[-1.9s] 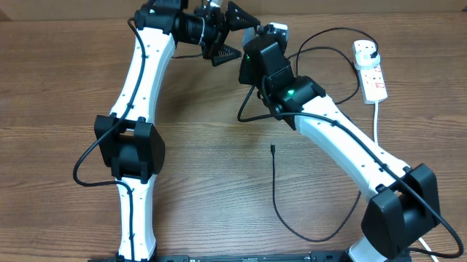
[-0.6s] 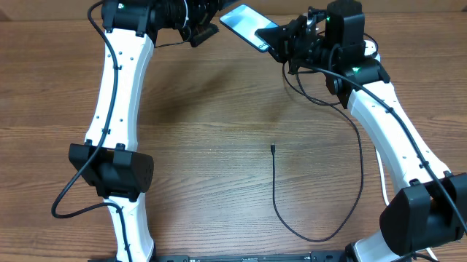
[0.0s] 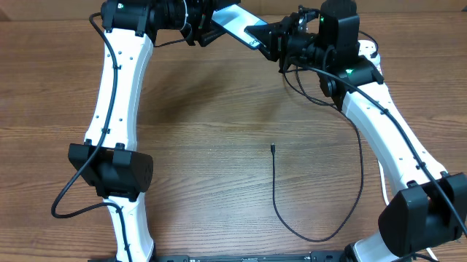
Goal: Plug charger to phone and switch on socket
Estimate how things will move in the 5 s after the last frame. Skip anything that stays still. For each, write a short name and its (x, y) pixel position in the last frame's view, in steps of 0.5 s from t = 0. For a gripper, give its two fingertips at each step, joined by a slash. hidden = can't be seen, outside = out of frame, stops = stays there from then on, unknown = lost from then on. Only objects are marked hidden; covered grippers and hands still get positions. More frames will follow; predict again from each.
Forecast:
Galaxy smartphone: (242, 27) (239, 26) (236, 26) (234, 27) (233, 27) (234, 27) (222, 33) (190, 48) (200, 81) (208, 102) (209, 95)
robot's left gripper: (228, 27)/(236, 3) (226, 24)/(233, 6) (226, 22)/(230, 8) (225, 21)/(229, 9) (226, 18)/(228, 13) (228, 15)/(228, 15) (216, 14)/(216, 14) (170, 38)/(170, 37) (194, 61)/(194, 61) (209, 87)/(209, 87) (210, 75)/(210, 75)
robot's right gripper: (248, 35)/(248, 35) (244, 34)/(244, 34) (241, 33)/(241, 34) (235, 36)/(235, 37) (225, 41)/(225, 44) (223, 36)/(225, 54) (218, 32)/(228, 67) (267, 64)/(293, 89) (295, 67)/(325, 90) (305, 66)/(335, 89) (304, 67)/(334, 90)

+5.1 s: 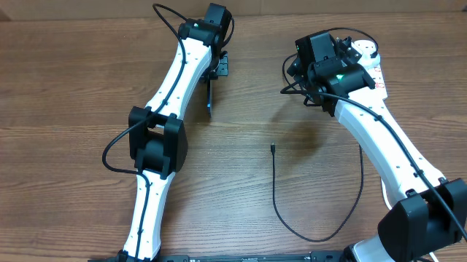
Galaxy smartphone: (209, 93) (209, 98) (209, 101) (209, 101) (209, 102) (209, 104) (209, 104) (219, 80) (218, 52) (207, 41) (208, 44)
robot's left gripper: (209, 75)/(209, 75) (209, 81)/(209, 81) (209, 83)/(209, 83) (207, 85)/(211, 85) (207, 91)/(208, 91) (207, 99)/(210, 99) (209, 101)/(209, 101) (211, 100)/(211, 100) (218, 46)/(218, 45) (214, 45)/(214, 45) (213, 47)/(213, 47)
robot's right gripper: (304, 67)/(333, 91) (303, 68)/(333, 91) (304, 68)/(333, 91) (304, 68)/(333, 91) (304, 68)/(333, 91) (304, 68)/(333, 91) (304, 68)/(333, 91) (301, 70)/(331, 93) (291, 81)/(324, 96) (282, 114)/(302, 121) (270, 145)/(287, 148)

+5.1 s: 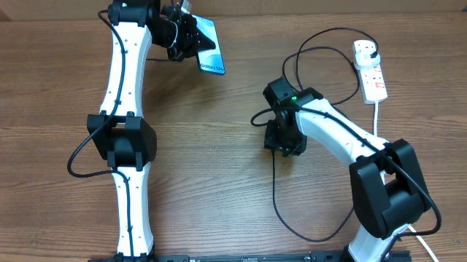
Galaxy smartphone: (208, 44) (208, 44) (208, 44) (208, 44) (208, 44) (208, 44) (208, 44) (211, 30) (208, 21) (212, 22) (218, 24)
black charger cable plug: (273, 148) (273, 148) (273, 148) (273, 148) (274, 148) (274, 148) (272, 147) (258, 120) (237, 94) (225, 80) (221, 72)
robot's left gripper: (212, 47)/(213, 47) (212, 47)/(212, 47) (212, 47)/(212, 47) (212, 47)/(212, 47) (212, 47)/(212, 47) (212, 47)/(212, 46) (212, 47)/(212, 46) (223, 22)/(223, 22) (210, 15)/(210, 15) (220, 17)/(220, 17) (227, 20)/(227, 19)
robot's right gripper: (271, 149)/(286, 152) (268, 150)/(280, 151) (271, 151)/(279, 152) (272, 151)/(279, 152) (275, 152)/(279, 153) (274, 154)/(276, 155) (273, 154)/(273, 154) (260, 128)/(260, 128) (236, 102)/(236, 102) (225, 86)/(225, 86) (222, 80)/(222, 80)

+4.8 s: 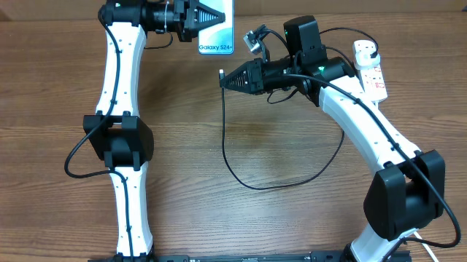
Galaxy smartphone: (216, 23) (221, 25) stops
black charger cable plug: (222, 76) (220, 68) (220, 67) (220, 66) (220, 65) stops
robot's right gripper: (223, 84)/(223, 84) (222, 77)/(222, 77) (222, 76)/(222, 76) (222, 74)/(222, 74) (222, 74)/(222, 74) stops

